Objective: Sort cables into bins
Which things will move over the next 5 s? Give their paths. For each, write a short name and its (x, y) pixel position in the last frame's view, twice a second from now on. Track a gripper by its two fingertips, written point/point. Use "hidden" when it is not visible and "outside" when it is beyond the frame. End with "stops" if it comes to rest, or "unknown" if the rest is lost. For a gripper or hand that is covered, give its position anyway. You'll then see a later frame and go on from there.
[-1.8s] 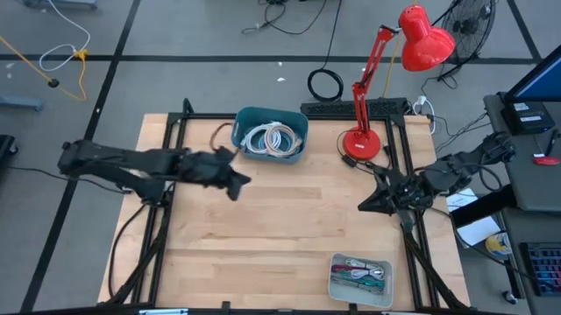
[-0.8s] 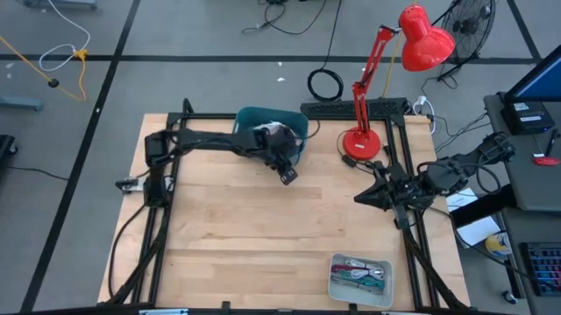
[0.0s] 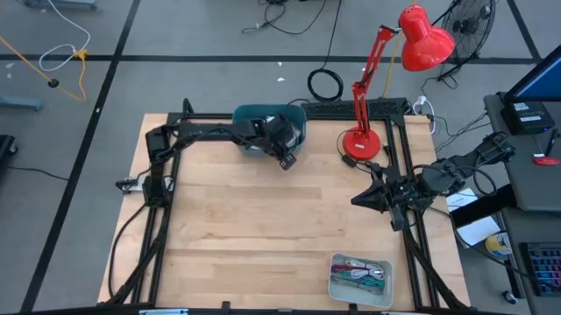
robot's left gripper: (287, 153)/(287, 153) (287, 152)/(287, 152) (265, 159)/(265, 159) (253, 151)/(253, 151) (267, 173)/(267, 173) (294, 213)/(294, 213) (294, 209)/(294, 209) (294, 209)/(294, 209) (294, 211)/(294, 211) (293, 212)/(293, 212) (306, 181)/(306, 181)
robot's right gripper: (351, 202)/(351, 202) (350, 203)/(350, 203) (350, 203)/(350, 203) (350, 203)/(350, 203) (350, 203)/(350, 203) (345, 218)/(345, 218) (347, 238)/(347, 238) (341, 248)/(341, 248) (338, 255)/(338, 255) (336, 257)/(336, 257) (326, 237)/(326, 237)

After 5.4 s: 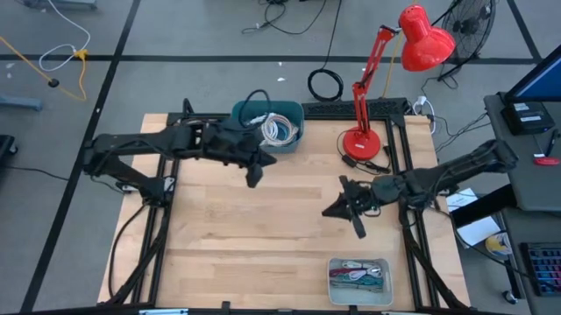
robot's left gripper: (278, 160)/(278, 160) (268, 171)/(268, 171) (242, 177)/(242, 177) (229, 180)/(229, 180) (230, 195)/(230, 195) (227, 187)/(227, 187) (226, 175)/(226, 175) (213, 172)/(213, 172) (218, 177)/(218, 177) stops
robot's right gripper: (322, 215)/(322, 215) (314, 184)/(314, 184) (317, 180)/(317, 180) (320, 180)/(320, 180) (320, 175)/(320, 175) (321, 165)/(321, 165) stops

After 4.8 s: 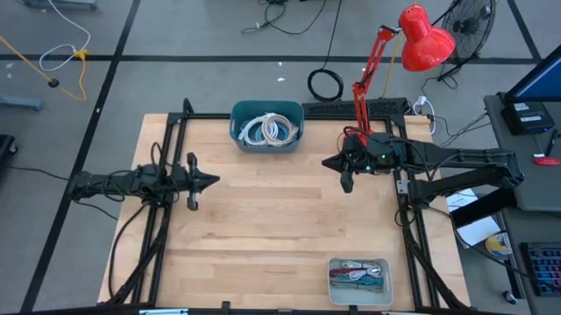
robot's right gripper: (321, 162)/(321, 162) (321, 164)/(321, 164) (324, 165)/(324, 165) (331, 183)/(331, 183) (341, 191)/(341, 191) (346, 199)/(346, 199) (346, 195)/(346, 195) (346, 190)/(346, 190) stops

